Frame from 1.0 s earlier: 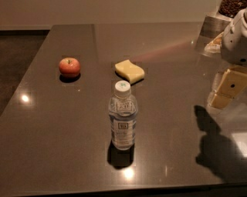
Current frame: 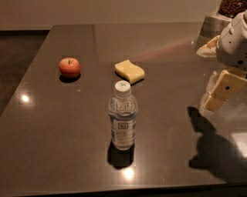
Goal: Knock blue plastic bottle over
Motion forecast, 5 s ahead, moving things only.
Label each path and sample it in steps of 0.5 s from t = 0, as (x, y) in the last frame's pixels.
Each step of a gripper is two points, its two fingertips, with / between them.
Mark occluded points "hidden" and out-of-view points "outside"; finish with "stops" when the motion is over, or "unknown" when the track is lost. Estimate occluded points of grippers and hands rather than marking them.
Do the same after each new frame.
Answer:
clear plastic water bottle: (123, 117) (123, 117) (123, 117) (123, 117) (123, 117) (124, 116) (130, 109) (139, 100) (144, 102) (145, 104) (145, 106)
robot gripper: (203, 114)/(198, 53) (178, 123)/(176, 59) (153, 132)/(154, 65) (132, 140)/(137, 73) (118, 145)/(127, 83) (113, 130)/(123, 93) (118, 119)/(127, 90) (128, 111)/(133, 84) (134, 114)/(135, 87) (139, 117)/(138, 92) (140, 120)/(139, 97)

